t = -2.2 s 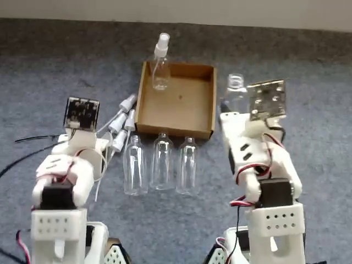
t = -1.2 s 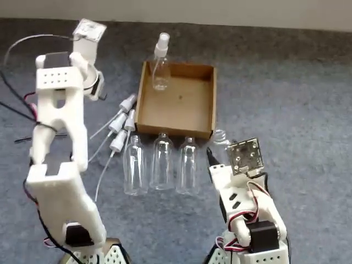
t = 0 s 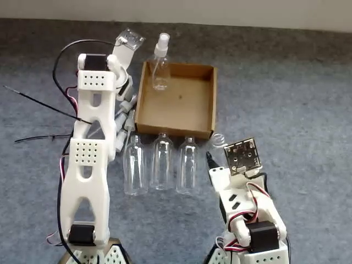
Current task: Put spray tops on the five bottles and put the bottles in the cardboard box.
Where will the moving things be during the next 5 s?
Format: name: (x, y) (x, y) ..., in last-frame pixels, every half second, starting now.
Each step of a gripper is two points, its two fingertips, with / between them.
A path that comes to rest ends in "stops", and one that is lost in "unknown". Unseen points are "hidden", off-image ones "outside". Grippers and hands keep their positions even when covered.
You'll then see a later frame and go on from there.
clear plastic bottle: (217, 157) (217, 157) (217, 157) (217, 157) (217, 157) (220, 155) (206, 156) (188, 157) (178, 157) (179, 156) (183, 154)
white spray top with tube: (120, 111) (120, 111) (119, 111) (119, 111) hidden hidden hidden hidden (200, 70) (206, 69) (206, 76)
left gripper: (117, 97)/(131, 102) (119, 99)/(131, 104) (121, 101)/(131, 107) (123, 103)/(131, 109) (114, 98)/(121, 104) (80, 84)/(88, 88) (115, 73)/(125, 79) (168, 64)/(182, 72) (202, 58)/(218, 68) (206, 57)/(224, 68) (205, 64)/(223, 75)
right gripper: (207, 152)/(233, 145) (207, 152)/(233, 145) (207, 152)/(233, 145) (207, 152)/(233, 145) (208, 151)/(234, 144) (210, 149)/(236, 142) (191, 149)/(219, 138) (168, 151)/(197, 135) (155, 150)/(184, 133) (157, 146)/(186, 135) (161, 150)/(191, 134)

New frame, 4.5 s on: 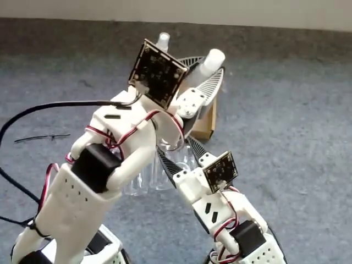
clear plastic bottle: (179, 156) (183, 154) (185, 153) (186, 152) (188, 151) (187, 150) (186, 150) (190, 144) (196, 134) (175, 97) (158, 120)
white spray top with tube: (206, 69) (206, 76) (202, 86) (195, 99) (188, 112) (185, 117) (184, 121) (190, 113) (199, 102) (173, 62) (152, 87)
left gripper: (206, 57)/(224, 68) (205, 64)/(223, 75) (200, 76)/(219, 86) (192, 90)/(212, 99) (183, 105)/(204, 113) (173, 98)/(193, 105) (164, 87)/(180, 93) (156, 104)/(172, 110) (143, 130)/(159, 136) (139, 124)/(180, 151) (131, 118)/(167, 143)
right gripper: (157, 146)/(186, 135) (161, 150)/(191, 134) (166, 151)/(194, 133) (170, 149)/(197, 131) (174, 148)/(200, 129) (172, 144)/(198, 128) (169, 139)/(196, 128) (175, 132)/(202, 122) (182, 121)/(212, 114) (159, 92)/(186, 77) (141, 112)/(167, 98)

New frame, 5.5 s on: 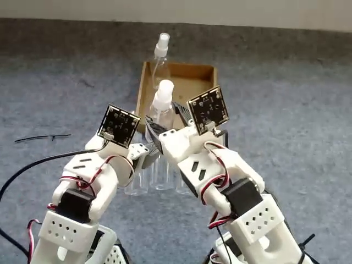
clear plastic bottle: (162, 128) (163, 121) (164, 116) (162, 111) (152, 94) (155, 96) (158, 98) (158, 96) (158, 94) (159, 91) (159, 91)
white spray top with tube: (163, 98) (164, 92) (165, 88) (162, 83) (151, 64) (154, 69) (157, 74) (157, 72) (156, 69) (158, 67) (158, 66)
left gripper: (131, 118)/(167, 143) (99, 116)/(139, 128) (69, 115)/(111, 116) (49, 119)/(90, 113) (47, 122)/(87, 116) (49, 122)/(89, 116) (51, 121)/(91, 116) stops
right gripper: (146, 117)/(173, 102) (149, 110)/(175, 99) (151, 105)/(177, 97) (149, 100)/(174, 92) (139, 83)/(164, 75) (143, 86)/(167, 79) (147, 89)/(170, 82) (146, 87)/(170, 80) (145, 84)/(169, 77) (146, 81)/(170, 75) (146, 80)/(171, 74)

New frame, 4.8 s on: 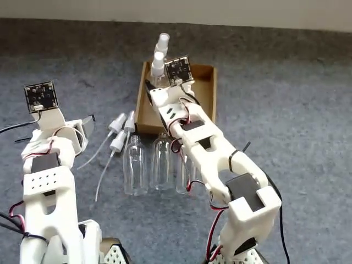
white spray top with tube: (158, 66) (158, 66) (159, 66) (158, 66) (158, 69) (159, 71) (160, 69) (164, 70) (164, 70) hidden (163, 71)
right gripper: (146, 80)/(171, 74) (146, 80)/(171, 74) (147, 80)/(171, 74) (146, 80)/(170, 75) (146, 80)/(170, 75) (147, 80)/(173, 75) (148, 81)/(175, 76) (149, 85)/(178, 78) (147, 81)/(178, 75) (142, 73)/(177, 64) (151, 93)/(188, 82)

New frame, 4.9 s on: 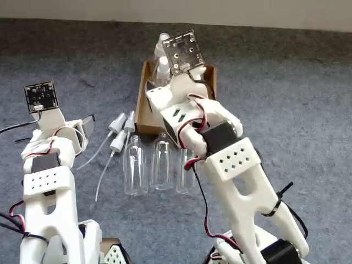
clear plastic bottle: (188, 167) (188, 167) hidden (199, 162) (218, 166) (251, 171) (256, 172) (261, 174) (264, 174) (263, 172) (272, 142)
left gripper: (53, 121)/(93, 116) (58, 120)/(98, 116) (59, 123)/(99, 119) (60, 124)/(100, 120) stops
right gripper: (147, 81)/(186, 70) (167, 140)/(198, 128) (173, 161)/(201, 150) (185, 170)/(211, 161) (211, 176)/(236, 171) (243, 186)/(268, 186) (247, 174)/(272, 175) (251, 162)/(276, 165) (249, 155)/(276, 158) (250, 156)/(273, 158) (260, 124)/(287, 127)

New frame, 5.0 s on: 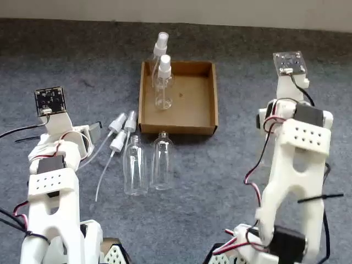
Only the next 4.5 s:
clear plastic bottle: (272, 142) (253, 129) (236, 139) (219, 148) (212, 152) (212, 152) (212, 152) (211, 155) (190, 159) (180, 163)
white spray top with tube: (111, 131) (111, 131) (111, 131) (111, 131) (111, 131) (110, 132) (97, 119) (67, 121) (119, 89) (174, 73)
left gripper: (61, 127)/(100, 122) (64, 126)/(104, 123) (77, 119)/(112, 121) (90, 113)/(120, 120) (100, 114)/(125, 124) (113, 122)/(123, 129) (101, 109)/(110, 115) (80, 91)/(91, 94) (125, 69)/(143, 78) (175, 58)/(198, 70)
right gripper: (260, 124)/(287, 127) (235, 122)/(263, 120) (220, 131)/(248, 127) (204, 140)/(233, 134) (198, 144)/(227, 137) (198, 144)/(227, 137) (197, 144)/(227, 137) (197, 147)/(225, 139) (177, 156)/(202, 145) (166, 161)/(189, 147)

